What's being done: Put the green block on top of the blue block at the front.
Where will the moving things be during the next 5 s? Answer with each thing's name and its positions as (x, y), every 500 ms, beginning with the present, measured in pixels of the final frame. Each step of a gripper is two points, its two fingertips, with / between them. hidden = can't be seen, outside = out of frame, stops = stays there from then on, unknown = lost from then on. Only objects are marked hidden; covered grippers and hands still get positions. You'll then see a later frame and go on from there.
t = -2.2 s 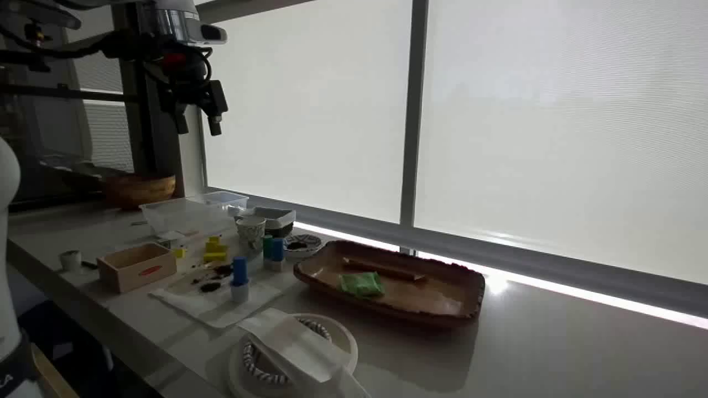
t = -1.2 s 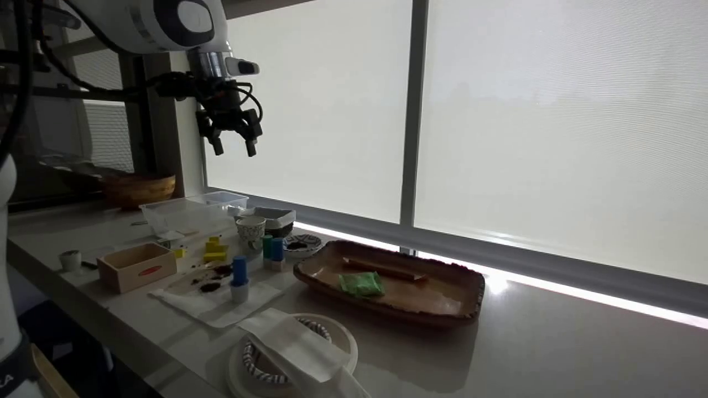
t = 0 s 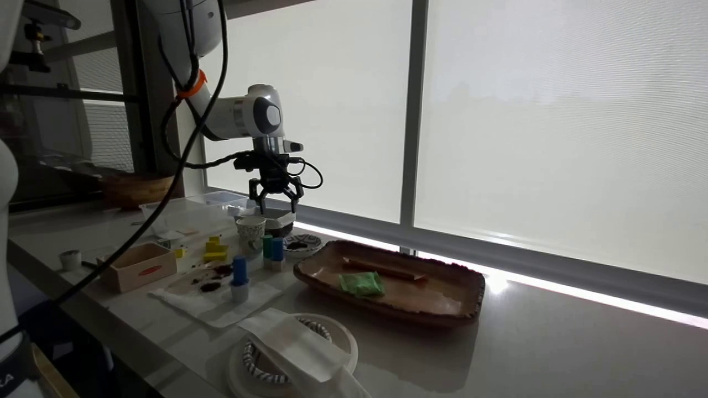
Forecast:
gripper: (294, 212)/(265, 213) (293, 222)/(265, 223) (281, 229)/(254, 227) (274, 235)/(249, 230) (285, 235)/(264, 230) (291, 237)/(270, 232) (291, 238)/(270, 234) stops

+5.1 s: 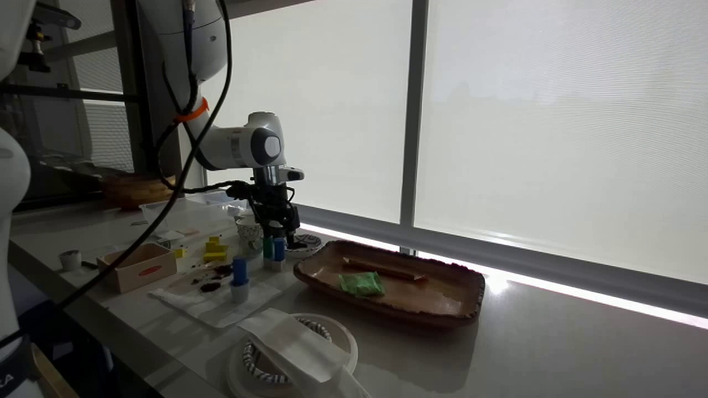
green cylinder block: (268, 247) (268, 247) (260, 255) (253, 271) stops
gripper: (290, 242)/(269, 238) (288, 241)/(274, 239) (287, 241)/(278, 239) (291, 241)/(269, 238) (289, 244)/(267, 240) (281, 243)/(258, 237) (276, 241)/(251, 236) (260, 246)/(233, 241) (255, 258)/(231, 251) (262, 262)/(238, 256) (263, 263)/(239, 257)

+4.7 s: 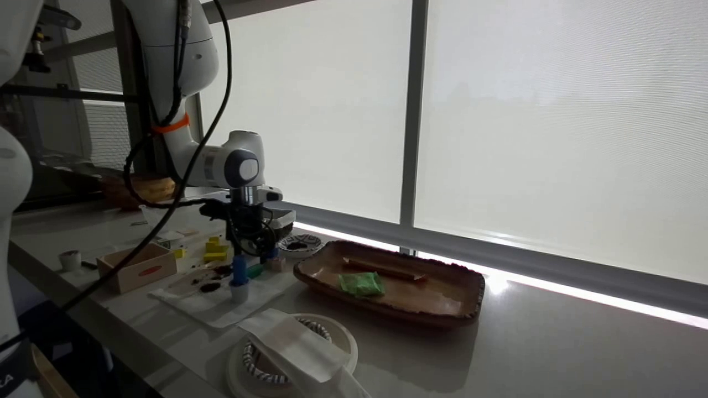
green cylinder block: (253, 271) (253, 270) (252, 267) (246, 250) (240, 233) (233, 212) (235, 172) (236, 162) (239, 161) (241, 161) hidden
gripper: (263, 262)/(239, 256) (264, 265)/(240, 258) (262, 269)/(249, 265) (262, 267)/(254, 265) (261, 241)/(252, 239) (246, 207)/(237, 206) (245, 163)/(236, 162) (242, 154)/(231, 154) (242, 153)/(231, 152) (259, 149)/(248, 148) (264, 161)/(251, 158)

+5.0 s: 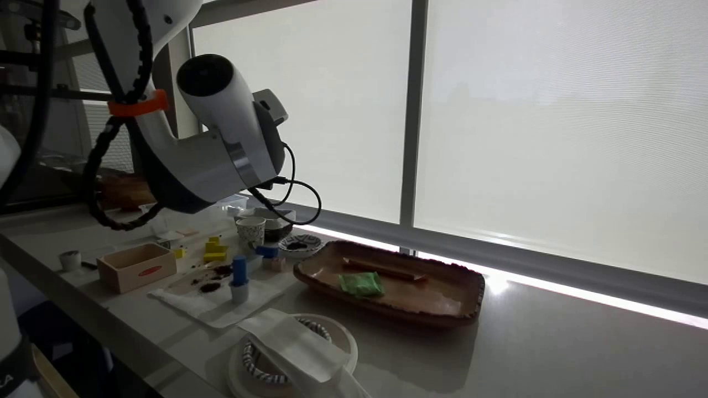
gripper: (264, 161)/(251, 158) (262, 192)/(249, 191) (246, 193)/(233, 192) (226, 192)/(213, 195) (223, 209)/(209, 212) (231, 215)/(217, 217) (234, 217)/(220, 219) (237, 221)/(223, 223) (236, 226)/(222, 227) (240, 227)/(226, 228) (244, 228)/(230, 229)

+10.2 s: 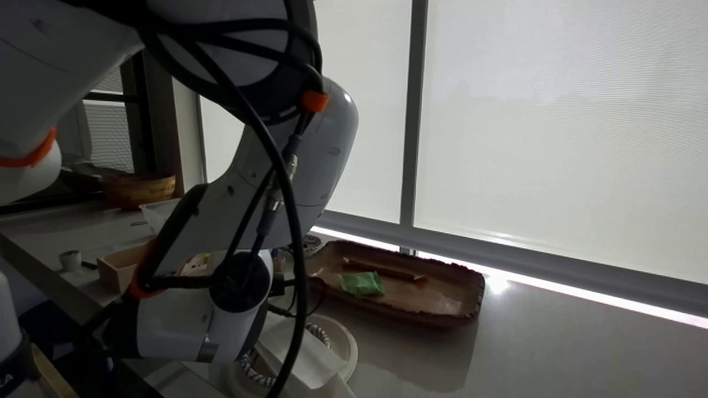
gripper: (244, 230)/(230, 232) (242, 230)/(229, 232) (242, 231)/(228, 232) (243, 231)/(229, 233) (244, 231)/(230, 233) (244, 232)/(230, 233) (244, 232)/(230, 233) (251, 232)/(223, 235) (257, 231)/(217, 236) (255, 211)/(215, 214) (255, 200)/(215, 199)

